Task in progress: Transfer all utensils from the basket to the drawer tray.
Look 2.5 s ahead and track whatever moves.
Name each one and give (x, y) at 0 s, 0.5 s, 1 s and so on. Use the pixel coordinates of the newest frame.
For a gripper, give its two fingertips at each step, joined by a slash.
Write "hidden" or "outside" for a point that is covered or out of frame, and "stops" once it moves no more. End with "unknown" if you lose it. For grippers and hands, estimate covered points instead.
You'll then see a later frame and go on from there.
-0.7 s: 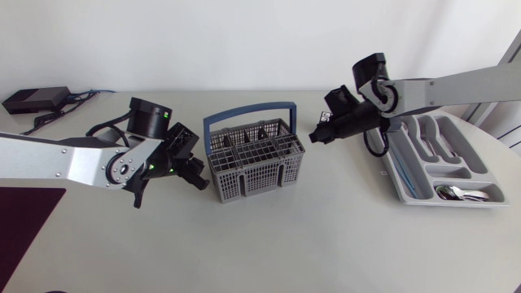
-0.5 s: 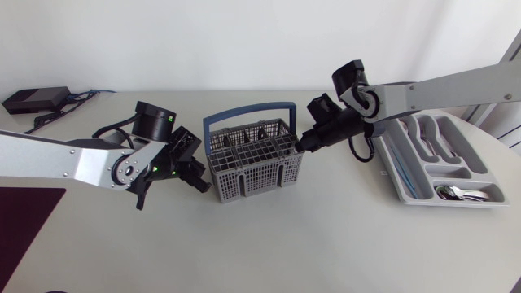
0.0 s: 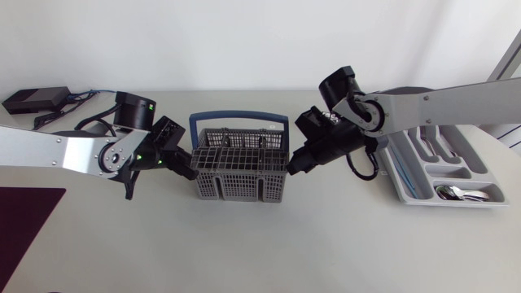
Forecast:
robot's left gripper: (186, 150)/(196, 157) (190, 151)/(200, 158) (190, 150)/(199, 158) (139, 112)/(168, 132) (95, 112)/(139, 133) (90, 144)/(135, 160)
robot's right gripper: (288, 169)/(288, 169) (293, 171)/(293, 171) (297, 169)/(298, 169) (320, 163)/(344, 151) (388, 146)/(427, 134) (412, 155)/(461, 143)

